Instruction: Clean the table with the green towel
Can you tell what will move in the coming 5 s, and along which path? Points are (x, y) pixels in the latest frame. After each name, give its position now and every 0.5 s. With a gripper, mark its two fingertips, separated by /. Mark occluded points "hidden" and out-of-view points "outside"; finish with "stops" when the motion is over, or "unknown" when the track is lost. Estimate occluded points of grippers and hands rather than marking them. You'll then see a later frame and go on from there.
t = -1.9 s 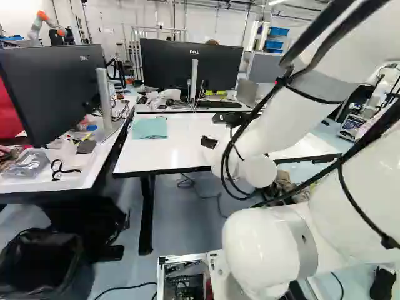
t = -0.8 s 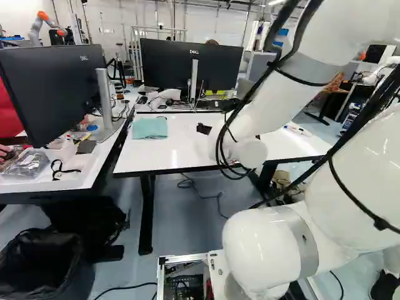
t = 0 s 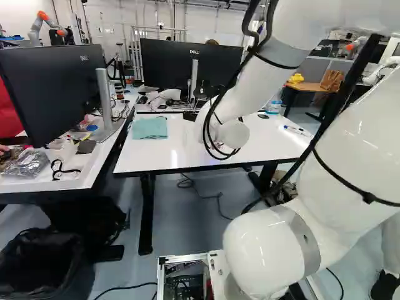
robot's right gripper: (187, 113)/(212, 111) (178, 110)/(202, 109) (168, 109)/(192, 106) (158, 107)/(183, 105) (150, 109)/(174, 106) (141, 113)/(165, 109) (133, 118)/(157, 113) (135, 123)/(158, 118) (136, 127)/(160, 122) (140, 129)/(163, 124) (141, 128)/(163, 124)

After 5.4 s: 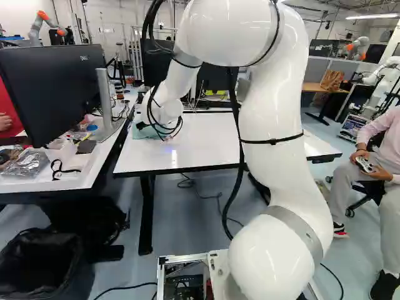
green towel: (150, 128) (150, 127) (149, 127) (149, 126) (148, 124) (150, 123) (157, 126) (167, 126) (176, 127) (185, 128) (186, 132)
robot's right gripper: (141, 128)/(163, 124) (142, 130)/(164, 126) (148, 130)/(157, 128) (151, 127)/(154, 127) (150, 121)/(153, 121) (152, 120)/(155, 119) (160, 122)/(163, 121) (170, 123)/(173, 122) (179, 123)/(182, 123) (187, 125)/(190, 125) (187, 131)/(190, 130)

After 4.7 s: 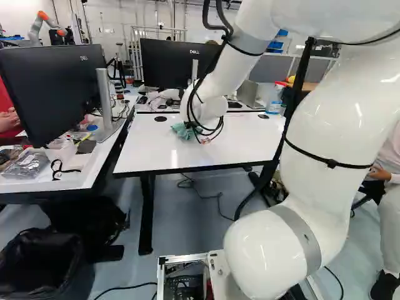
green towel: (186, 130) (186, 133) (186, 133) (186, 131) (188, 128) (190, 124) (191, 121) (188, 120) (183, 120) (178, 123) (175, 126)
robot's right gripper: (187, 127)/(190, 127) (187, 133)/(190, 132) (187, 133)/(190, 133) (188, 134)/(190, 134) (190, 130)/(192, 130) (191, 126)/(194, 126) (192, 122)/(195, 122) (188, 120)/(191, 120) (181, 121)/(183, 121) (176, 124)/(179, 124) (174, 128)/(177, 128)

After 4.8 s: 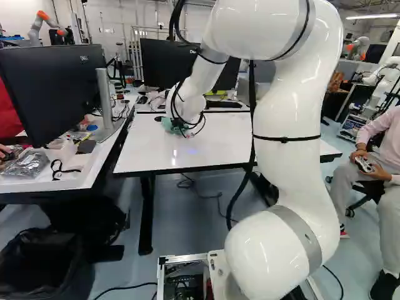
green towel: (176, 124) (174, 129) (177, 130) (180, 131) (183, 130) (189, 127) (189, 124) (188, 122) (184, 123) (181, 127) (180, 131)
robot's right gripper: (175, 126)/(178, 126) (174, 131)/(176, 130) (173, 135)/(176, 135) (180, 136)/(183, 136) (187, 133)/(190, 132) (192, 129)/(195, 128) (194, 125)/(197, 125) (188, 123)/(191, 123) (184, 126)/(186, 125) (180, 130)/(183, 129) (180, 134)/(183, 134)

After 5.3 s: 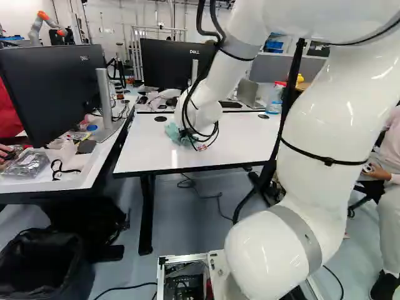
green towel: (181, 134) (184, 135) (190, 135) (201, 135) (210, 135) (212, 136) (214, 128) (217, 120) (223, 113) (228, 110) (232, 108)
robot's right gripper: (183, 137)/(186, 137) (185, 138)/(188, 138) (192, 132)/(195, 132) (202, 131)/(205, 131) (211, 133)/(214, 133) (213, 133)/(216, 133) (214, 127)/(217, 127) (218, 117)/(221, 117) (224, 111)/(227, 112) (229, 109)/(231, 109) (233, 107)/(236, 107)

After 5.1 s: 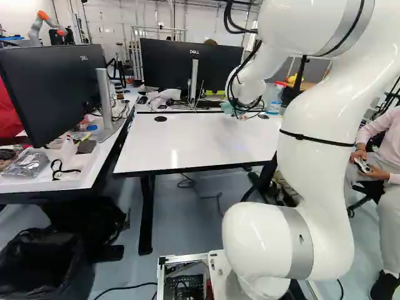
green towel: (233, 107) (235, 106) (237, 103) (236, 103) (235, 104) (234, 108) (233, 113) (233, 115) (234, 115) stops
robot's right gripper: (234, 106)/(237, 107) (237, 104)/(239, 104) (236, 102)/(239, 102) (235, 100)/(238, 101) (235, 102)/(237, 102) (233, 107)/(236, 107) (233, 112)/(235, 112) (232, 115)/(234, 115) (232, 116)/(234, 116) (233, 116)/(235, 116) (239, 116)/(242, 116)

